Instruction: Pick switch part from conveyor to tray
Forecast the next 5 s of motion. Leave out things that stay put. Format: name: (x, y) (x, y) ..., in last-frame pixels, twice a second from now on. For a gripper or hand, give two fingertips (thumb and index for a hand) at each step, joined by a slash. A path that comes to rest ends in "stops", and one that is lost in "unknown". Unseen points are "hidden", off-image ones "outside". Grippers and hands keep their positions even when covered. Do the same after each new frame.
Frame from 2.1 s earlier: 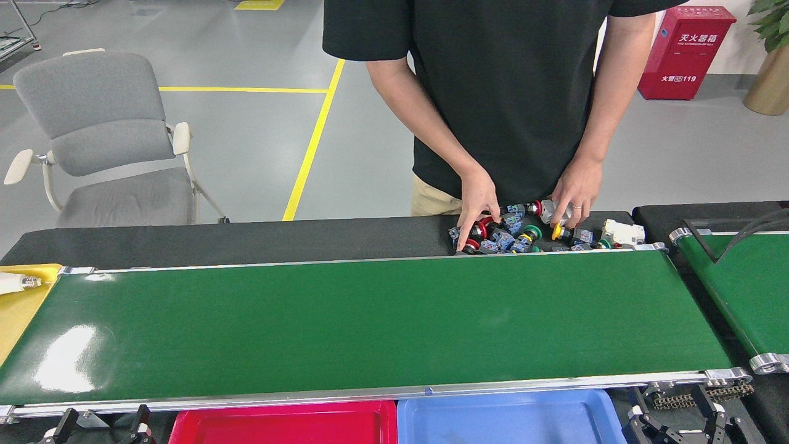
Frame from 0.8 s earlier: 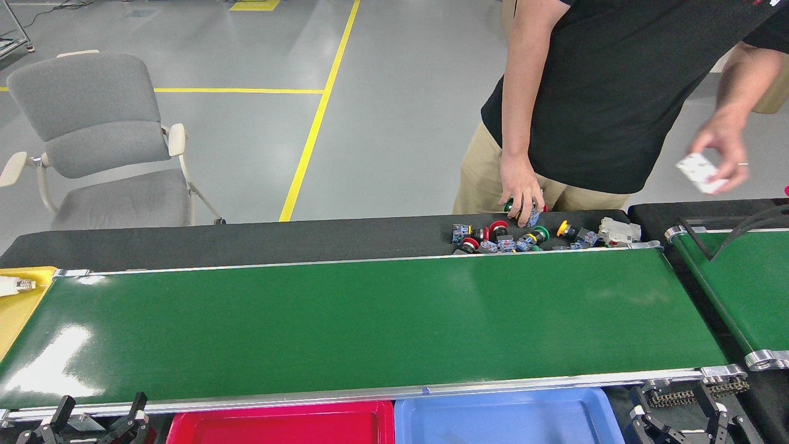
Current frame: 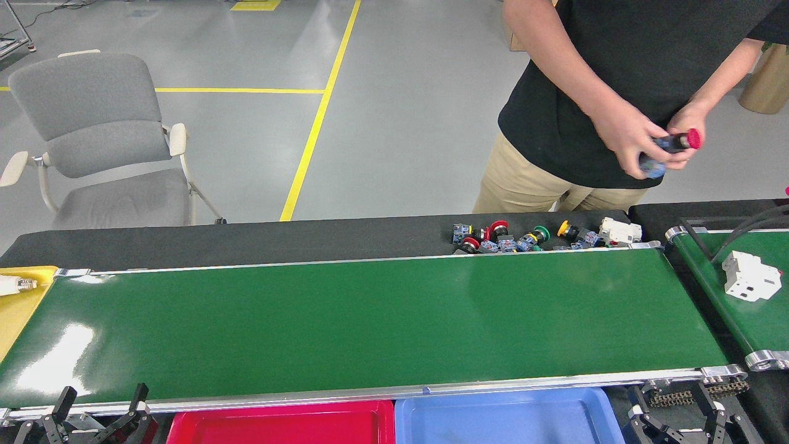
white circuit breaker: (751, 276) (719, 284) (691, 295) (669, 301) (643, 302) (620, 300) (606, 315) (593, 368) (578, 435) (579, 437) (584, 438)
white circuit breaker: (620, 232) (623, 233) (631, 211) hidden hidden hidden (784, 274) (773, 277) (756, 283) (749, 293) (715, 306)
green push-button switch: (652, 164) (777, 261) (757, 292) (718, 297) (683, 301) (659, 297) (637, 294) (613, 295) (589, 298) (568, 301) (545, 298)
red push-button switch: (677, 142) hidden (785, 276) (772, 278) (740, 281) (692, 280) (658, 281) (635, 282) (613, 284) (591, 286) (569, 287)
yellow push-button switch: (578, 233) (581, 234) (584, 233) hidden (787, 311) (777, 309) (724, 306) (680, 305) (658, 306) (636, 309) (613, 310)
red push-button switch: (471, 233) (473, 233) (475, 234) (477, 234) (478, 234) (483, 233) (494, 226) (590, 212) (736, 197) hidden (779, 298)
red push-button switch: (480, 245) (482, 245) (484, 246) (486, 247) (488, 247) (495, 244) (498, 242) (588, 227) (732, 202) hidden hidden
green push-button switch: (533, 239) (535, 239) (537, 240) (539, 241) (540, 241) (561, 231) (578, 229) (659, 207) (787, 166) hidden hidden
red push-button switch: (502, 236) (504, 236) (506, 236) (508, 237) (509, 237) (515, 238) (518, 239) (498, 238) (470, 237) (476, 238) (482, 238)
hand on the left: (667, 136)/(671, 160) (660, 208)/(665, 224) (595, 211)/(584, 227) (694, 229)/(696, 245) (632, 218)/(627, 230) (519, 220)/(498, 226) (528, 228)/(494, 233) (618, 206)/(586, 222) (754, 175)/(737, 209) (785, 202)/(768, 233) (517, 227)/(484, 242)
hand on the right: (672, 128)/(676, 160) (645, 201)/(660, 223) (634, 187)/(650, 218) outside (583, 197)/(587, 218) (580, 206)/(584, 227) (582, 219)/(586, 238) outside outside outside (602, 216)/(613, 248)
robot's left gripper: (77, 392)/(144, 389) (79, 387)/(146, 385) (82, 386)/(148, 384) (82, 381)/(148, 380) (83, 376)/(149, 375) (96, 367)/(160, 367) (104, 364)/(167, 365) (103, 370)/(166, 371) (90, 384)/(154, 383) (101, 396)/(164, 396) (103, 395)/(166, 395)
robot's right gripper: (696, 386)/(637, 388) (695, 378)/(636, 379) (693, 356)/(636, 352) (689, 351)/(634, 344) (682, 328)/(629, 321) (642, 306)/(607, 302) (611, 287)/(610, 287) (603, 416)/(556, 435) (657, 387)/(599, 381) (618, 323)/(563, 316) (595, 306)/(543, 300)

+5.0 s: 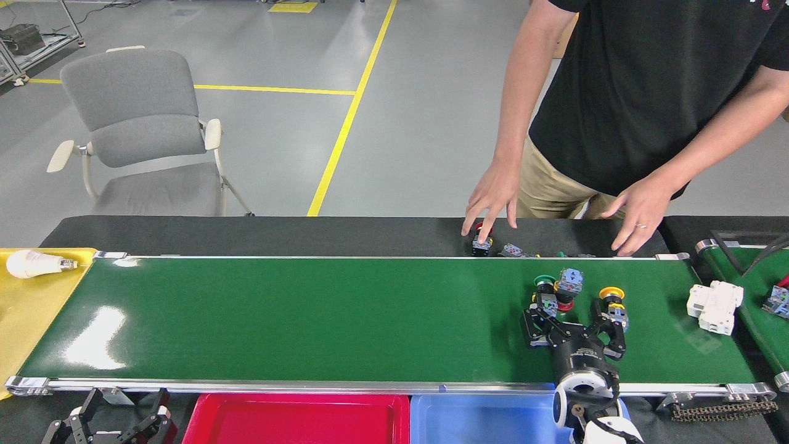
white circuit breaker: (584, 438) hidden hidden (588, 437) (589, 438) (581, 438) (555, 434) (560, 429) hidden (584, 433) (586, 435)
white circuit breaker: (715, 306) (688, 311) (662, 312) (635, 311) (611, 312) (573, 310) (517, 300) (497, 302) (478, 304) (466, 306) (449, 309)
green push-button switch: (545, 298) (524, 296) (506, 293) (485, 292) (463, 292) (428, 292) (375, 293) (355, 294) (340, 296) (335, 362) hidden
red push-button switch: (568, 287) (550, 289) (538, 291) (442, 326) (330, 391) hidden hidden hidden hidden hidden hidden
yellow push-button switch: (613, 310) (588, 306) (567, 300) (541, 299) (516, 301) (480, 300) (427, 296) (406, 298) (386, 298) (384, 302) (375, 305)
red push-button switch: (779, 298) (748, 300) (715, 312) (690, 316) (668, 317) (629, 313) (572, 300) (551, 303) (530, 304) (518, 299) (424, 339)
red push-button switch: hidden (761, 319) (722, 340) (690, 345) (666, 345) (625, 341) (568, 328) (546, 329) (524, 327) (511, 320) (431, 369)
green push-button switch: hidden hidden (763, 291) (737, 299) (719, 328) (679, 324) (619, 308) (598, 311) (578, 314) (566, 319) (550, 324)
green push-button switch: hidden hidden (787, 280) (776, 286) (764, 298) (723, 300) (663, 286) (644, 291) (627, 294) (618, 301) (604, 307)
red push-button switch: (482, 238) (486, 242) (479, 241) (468, 241) (491, 228) hidden (763, 255) (741, 266) (710, 281) (684, 314) (663, 335)
red push-button switch: (514, 252) (520, 252) (529, 252) hidden hidden hidden (780, 263) (760, 258) (743, 266) (730, 290) (699, 316)
green push-button switch: (568, 255) (549, 251) (520, 243) (521, 240) (540, 236) hidden hidden hidden (778, 277) (775, 294) (742, 321)
red push-button switch: hidden hidden hidden hidden hidden hidden hidden hidden hidden (783, 272) (769, 286)
hand on the left: (514, 227)/(481, 242) (527, 244)/(490, 256) (516, 242)/(479, 256) (494, 242)/(470, 255) (496, 218)/(478, 233) outside (561, 178)/(550, 188) (511, 194)/(501, 202) (525, 189)/(515, 197) outside outside
hand on the right: (602, 216)/(613, 248) (562, 227)/(570, 251) (538, 223)/(536, 242) (532, 231)/(534, 249) (542, 229)/(551, 254) outside (683, 152)/(695, 160) (631, 158)/(639, 161) (671, 163)/(678, 167) outside outside
robot's left gripper: (103, 395)/(166, 395) (103, 392)/(166, 392) (100, 391)/(163, 391) (97, 391)/(161, 392) (100, 382)/(163, 382) (213, 326)/(267, 348) (329, 309)/(371, 338) (320, 293)/(360, 318) (330, 290)/(338, 293) (345, 326)/(348, 328) (315, 408)/outside
robot's right gripper: (595, 306)/(543, 300) (564, 285)/(524, 281) (532, 276)/(531, 276) (454, 285)/(453, 286) (344, 355)/(294, 395) (419, 342)/(367, 371) (599, 358)/(541, 357) (589, 341)/(534, 341) (542, 316)/(501, 317) (517, 316)/(511, 316) (448, 325)/(442, 328)

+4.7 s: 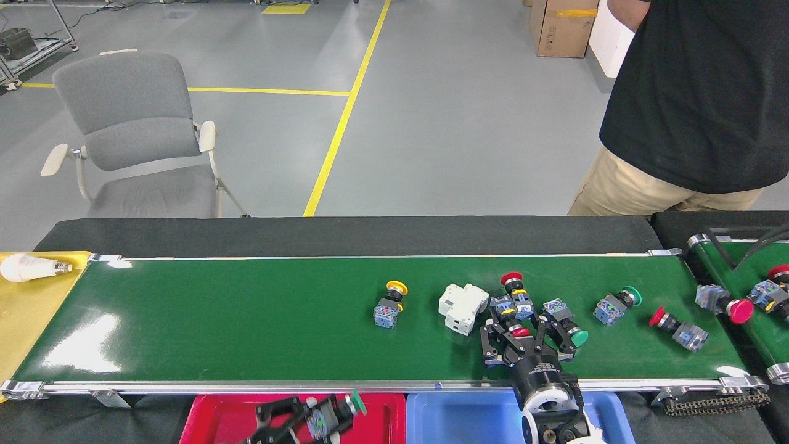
white circuit breaker: (586, 434) (586, 435) (582, 434) (576, 432) (571, 432) hidden (590, 436) (588, 437) (586, 436) (579, 433) (569, 429)
white circuit breaker: (464, 307) (441, 309) (410, 310) (377, 310) (346, 311) (328, 310) (318, 306) (289, 307) (260, 309) (223, 314) (178, 322)
yellow push-button switch: (390, 305) (367, 306) (336, 307) (303, 309) (273, 310) (263, 312) (281, 337) (303, 400) (313, 435) (303, 437) (293, 440)
red push-button switch: (517, 295) (371, 364) (362, 408) (359, 433) (356, 434) (360, 432) (369, 429) (368, 430) (367, 430) (359, 432) (348, 435)
red push-button switch: (509, 317) (386, 399) hidden hidden hidden hidden hidden hidden hidden hidden hidden
green push-button switch: (565, 322) (542, 325) (509, 324) (475, 323) (444, 323) (423, 323) (409, 323) (379, 324) (348, 325) (312, 328) (268, 333)
green push-button switch: (618, 305) (597, 308) (564, 307) (530, 304) (499, 303) (480, 305) (467, 307) (438, 307) (409, 307) (374, 308) (331, 310)
red push-button switch: (678, 328) (655, 339) (621, 336) (585, 333) (552, 331) (534, 331) (524, 327) (428, 376) (369, 407) hidden hidden
red push-button switch: (724, 302) (685, 323) (650, 322) (615, 319) (583, 317) (561, 316) (538, 311) (421, 354) (318, 402) (261, 436) (250, 440)
green push-button switch: (773, 302) (724, 332) (690, 329) (655, 324) (622, 322) (602, 325) (589, 330) (559, 331) (528, 331) (490, 329) (447, 327)
red push-button switch: (782, 279) (762, 291) (712, 298) (665, 299) (632, 294) (614, 298) (603, 303) (573, 304) (543, 304) (505, 302) (460, 300)
robot's left gripper: (328, 395)/(351, 427) (249, 373)/(291, 406) (142, 359)/(197, 365) (223, 322)/(272, 337) (245, 317)/(290, 332) (255, 306)/(268, 309) (291, 349)/(301, 356) (275, 397)/(312, 434) (84, 374)/(141, 374) (131, 352)/(177, 365) (134, 336)/(179, 344)
robot's right gripper: (515, 308)/(509, 308) (377, 381)/(372, 387) (361, 414)/outside (570, 378)/(516, 379) (612, 359)/(555, 352) (561, 337)/(511, 334) (532, 332)/(526, 332) (449, 338)/(446, 339) (361, 422)/outside (461, 367)/(413, 398) (574, 365)/(520, 370)

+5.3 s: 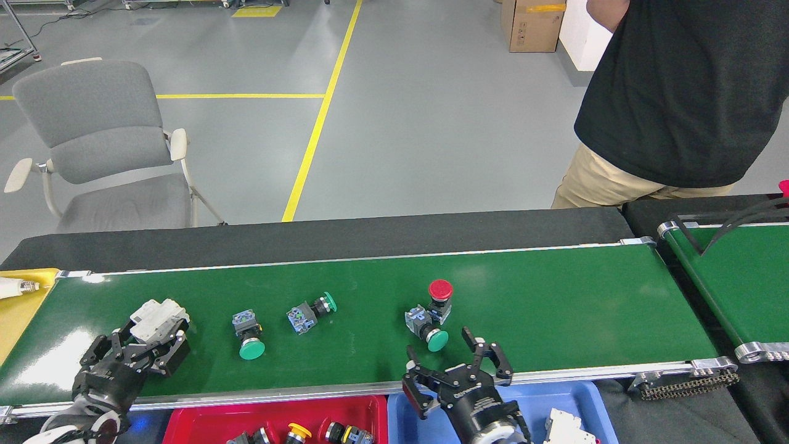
white circuit breaker: (570, 429) (581, 433) (601, 441) (607, 441) (599, 440) (594, 438) (586, 435) stops
white circuit breaker: (159, 322) (183, 301) (233, 278) (249, 278) (271, 289) (346, 323) (479, 403) (477, 427) stops
yellow push-button switch: (293, 440) (308, 435) (323, 429) (328, 427) hidden (311, 427) (304, 430) stops
red push-button switch: (348, 434) (362, 430) (380, 426) (384, 426) (378, 427) (374, 428) (366, 430) stops
green push-button switch: (248, 334) (240, 326) (244, 313) (220, 313) (191, 312) (152, 317) (112, 327) (86, 328) (55, 328) (22, 336) (8, 344)
green push-button switch: (311, 312) (302, 307) (306, 299) (286, 297) (245, 301) (217, 301) (178, 309) (152, 310) (125, 310) (99, 310) (72, 313)
red push-button switch: (250, 440) (263, 433) (284, 422) (287, 420) (282, 424) (273, 426) (264, 433) stops
green push-button switch: (427, 328) (416, 328) (422, 322) (409, 336) (351, 426) (335, 436) (325, 442) stops
red push-button switch: (440, 300) (430, 302) (436, 300) (413, 316) (322, 403) hidden hidden hidden hidden hidden hidden
robot's left gripper: (140, 323)/(185, 325) (176, 301)/(182, 302) (234, 270)/(239, 272) (248, 279)/(252, 282) (267, 283)/(272, 286) (323, 300)/(328, 304) (465, 381)/(508, 435) (356, 351)/(406, 383) (83, 408)/(145, 410) (146, 388)/(203, 401) (139, 390)/(196, 402)
robot's right gripper: (465, 331)/(415, 349) (445, 326)/(397, 342) (447, 304)/(419, 311) (416, 299)/(415, 300) (347, 380)/(310, 433) (524, 345)/(470, 361) (738, 386)/(674, 376) (723, 378)/(661, 376) (716, 372)/(655, 372) stops

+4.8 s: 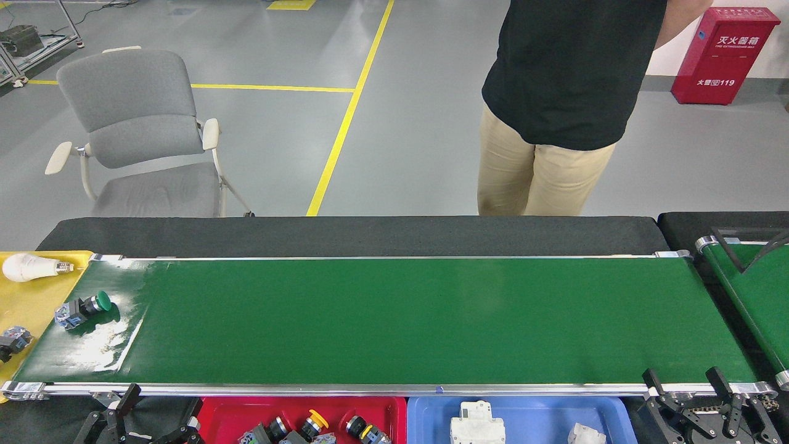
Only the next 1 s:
green push-button switch: (83, 311) (48, 317) (17, 330)
robot's left gripper: (142, 389)/(199, 402) (128, 392)/(188, 400) (100, 403)/(162, 408)
robot's right gripper: (713, 371)/(653, 372) (713, 369)/(652, 370) (679, 385)/(618, 392)

